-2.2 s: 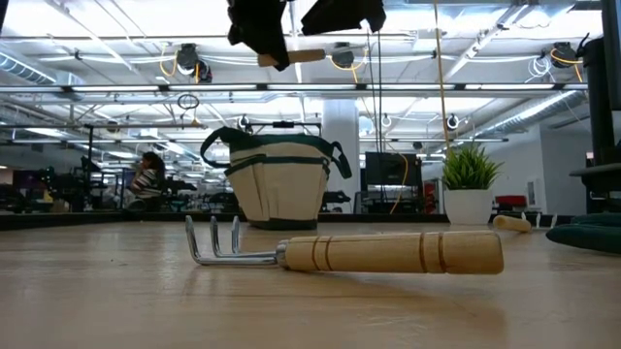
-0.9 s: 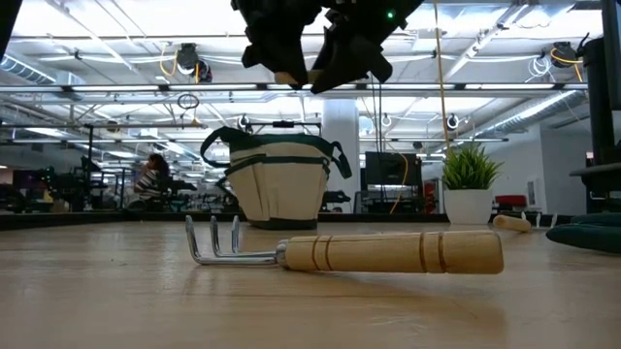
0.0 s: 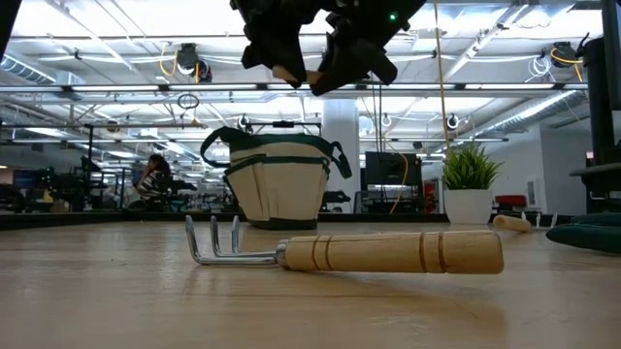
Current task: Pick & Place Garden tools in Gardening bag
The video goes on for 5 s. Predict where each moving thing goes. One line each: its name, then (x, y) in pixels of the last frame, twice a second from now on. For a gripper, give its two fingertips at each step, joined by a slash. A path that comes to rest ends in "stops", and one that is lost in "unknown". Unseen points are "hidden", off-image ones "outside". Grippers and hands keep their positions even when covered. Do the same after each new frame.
narrow wooden-handled trowel: (328, 78) (337, 82) (346, 89) (350, 81) (353, 73) (340, 37) (333, 7) (338, 3) (350, 3) (348, 14) (324, 34)
robot's left gripper: (300, 88)/(303, 85) (305, 86)/(308, 82) (280, 91)/(292, 77) (227, 84)/(237, 78) (219, 108)/(232, 95) (215, 97)/(226, 72) (203, 116)/(212, 93) (208, 111)/(216, 89) stops
robot's right gripper: (315, 89)/(313, 85) (321, 94)/(321, 91) (329, 101)/(329, 99) (337, 111)/(338, 109) (335, 87)/(337, 86) (317, 38)/(319, 39) outside outside outside outside/(338, 5) (315, 19)/(317, 24)

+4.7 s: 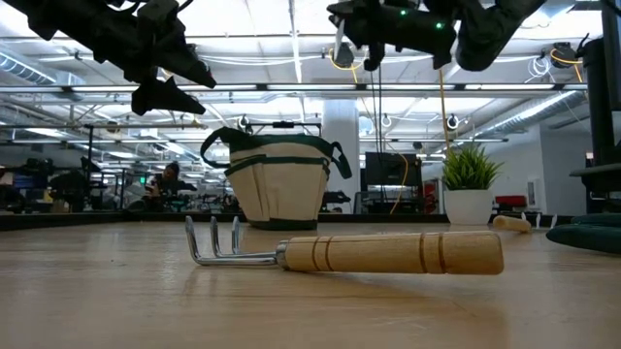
narrow wooden-handled trowel: (343, 21) (312, 43) (301, 76) (300, 92) (306, 111) (306, 115) (308, 117) (307, 123) (304, 129) hidden hidden
robot's right gripper: (330, 9)/(331, 15) (302, 31)/(303, 36) (291, 60)/(292, 65) (288, 79)/(289, 83) (292, 99)/(294, 102) (294, 100)/(296, 103) (296, 105)/(298, 109) (295, 112)/(296, 115) (292, 118)/(294, 121) (290, 125)/(293, 129) (299, 86)/(303, 90)

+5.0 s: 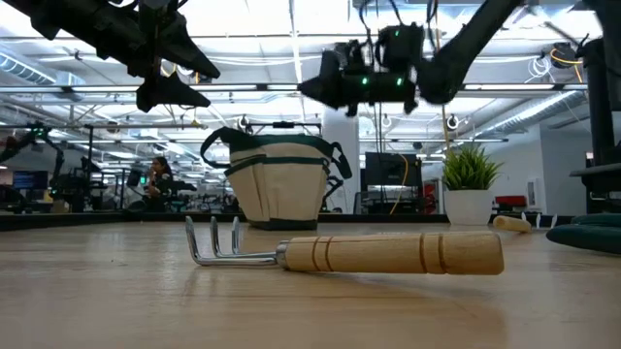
robot's left gripper: (213, 103)/(221, 77) (213, 103)/(220, 77) (213, 101)/(219, 74) (211, 98)/(217, 67) (185, 70)/(192, 31) outside/(18, 36) outside outside outside outside outside
robot's right gripper: (299, 86)/(303, 90) (330, 35)/(331, 37) (387, 27)/(387, 27) (419, 42)/(419, 42) (442, 53)/(442, 53) (444, 57)/(444, 57) (444, 57)/(444, 57) (444, 57)/(444, 57) (444, 57)/(444, 57) (446, 49)/(446, 49) (446, 49)/(446, 49)

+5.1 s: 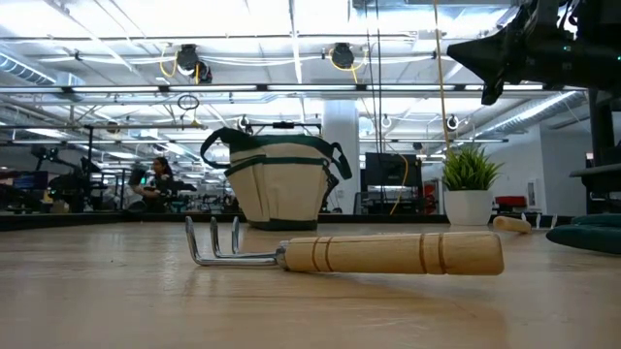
wide wooden-handled trowel: hidden (1, 237) hidden (146, 19) (272, 1) hidden hidden hidden (296, 7) (301, 11) (302, 12)
robot's right gripper: (446, 50)/(446, 50) (446, 49)/(446, 49) (447, 47)/(447, 47) (442, 42)/(442, 42) (418, 31)/(418, 31) (392, 21)/(392, 21) (371, 15)/(371, 14) outside outside outside outside

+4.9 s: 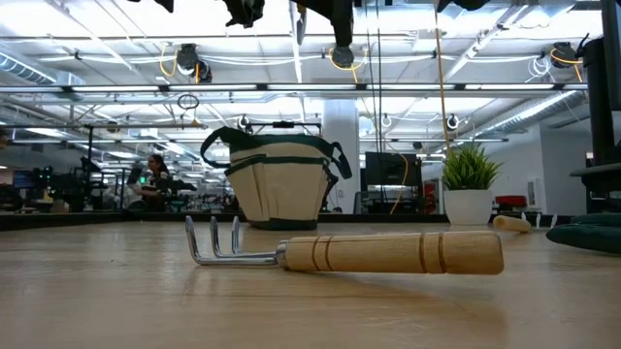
wide wooden-handled trowel: (302, 12) (302, 12) (303, 14) (307, 23) (308, 30) (316, 38) (324, 40) (315, 26) (309, 56) (303, 90) (302, 116)
robot's left gripper: outside outside outside outside outside outside (224, 43)/(234, 15) (194, 73)/(209, 59) (190, 72)/(206, 63) (190, 71)/(205, 63) (202, 102)/(218, 94)
robot's right gripper: outside outside outside (293, 3)/outside (293, 9)/(294, 4) (302, 21)/(303, 17) (314, 9)/(317, 8) outside (308, 35)/(311, 39) (299, 70)/(302, 73) (297, 96)/(301, 100)

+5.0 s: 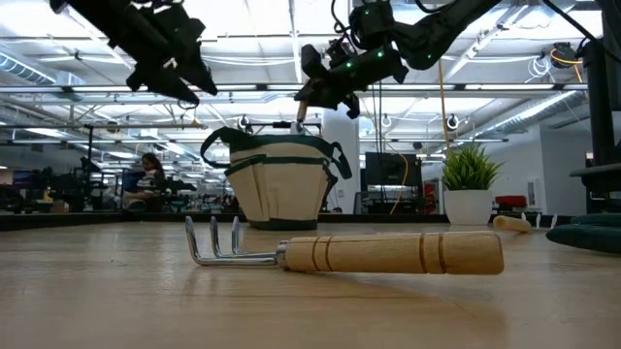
wide wooden-handled trowel: (302, 116) (300, 123) (296, 139) (295, 141) (294, 144) hidden hidden hidden hidden hidden hidden
robot's left gripper: (202, 102)/(218, 94) (201, 113)/(218, 105) (202, 114)/(218, 106) (202, 114)/(219, 106) (204, 115)/(219, 106) (205, 115)/(220, 106) (205, 116)/(220, 105) (204, 116)/(221, 104) (206, 113)/(222, 100) stops
robot's right gripper: (297, 96)/(301, 100) (297, 105)/(301, 108) (290, 119)/(294, 122) (287, 117)/(292, 121) (286, 118)/(292, 123) (280, 104)/(290, 115) (295, 56)/(303, 63) (357, 65)/(357, 70) (431, 78)/(418, 82) (483, 115)/(459, 117) (544, 175)/(512, 175)

